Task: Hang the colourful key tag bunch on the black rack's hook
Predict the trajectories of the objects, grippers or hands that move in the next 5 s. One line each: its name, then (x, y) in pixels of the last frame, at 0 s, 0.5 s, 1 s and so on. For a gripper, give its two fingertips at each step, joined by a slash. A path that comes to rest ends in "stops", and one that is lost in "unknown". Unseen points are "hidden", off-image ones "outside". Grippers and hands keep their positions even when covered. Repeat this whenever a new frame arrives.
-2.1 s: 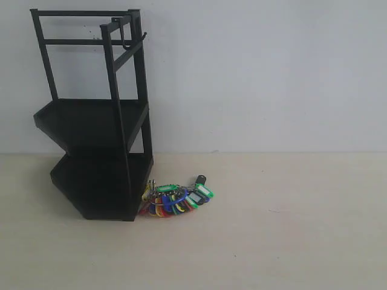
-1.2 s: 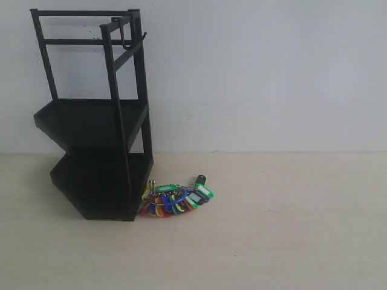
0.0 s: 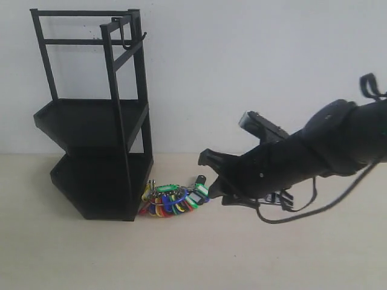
colourful key tag bunch: (175, 198) (175, 198) (175, 198) (175, 198) (174, 198) (172, 197) (170, 196) (168, 195) (167, 193) (162, 187) (182, 184)
robot's right gripper: (208, 192)/(222, 200) (178, 191)/(189, 201) (165, 198)/(175, 208) (169, 195)/(187, 213) (172, 192)/(189, 210) (172, 192)/(184, 204) (172, 196)/(181, 206) (169, 194)/(177, 203) (176, 193)/(178, 196) (172, 181)/(174, 182) (167, 151)/(170, 151)

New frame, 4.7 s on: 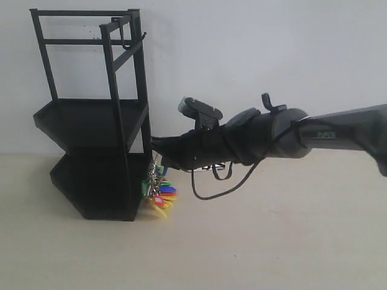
colourful key tag bunch: (159, 184) (197, 184) (190, 170) (199, 169) (193, 161) (207, 144) (203, 152) (182, 112) (158, 86) (138, 84) (137, 89)
robot's right gripper: (163, 162)/(165, 163) (203, 150)/(205, 150) (209, 131)/(211, 130) (209, 130)/(211, 129) (205, 120)/(208, 118) (218, 104)/(221, 102) (215, 99)/(218, 98) (204, 91)/(207, 90) (178, 44)/(181, 43) (145, 47)/(148, 47) (136, 49)/(138, 48)

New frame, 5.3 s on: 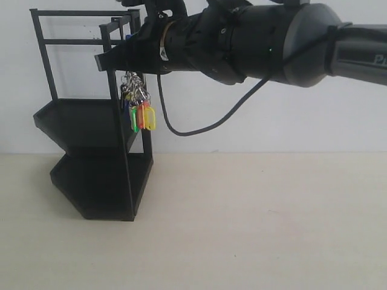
colourful key tag bunch: (137, 92) (137, 101) (132, 99) stops
robot's right gripper: (134, 53)/(136, 52) (112, 54)/(138, 48) (120, 42)/(156, 35) (154, 62)/(175, 56) (198, 112)/(208, 107) (202, 255)/(202, 255) (194, 251)/(195, 251) (190, 233)/(190, 233) (298, 189)/(298, 189) outside outside

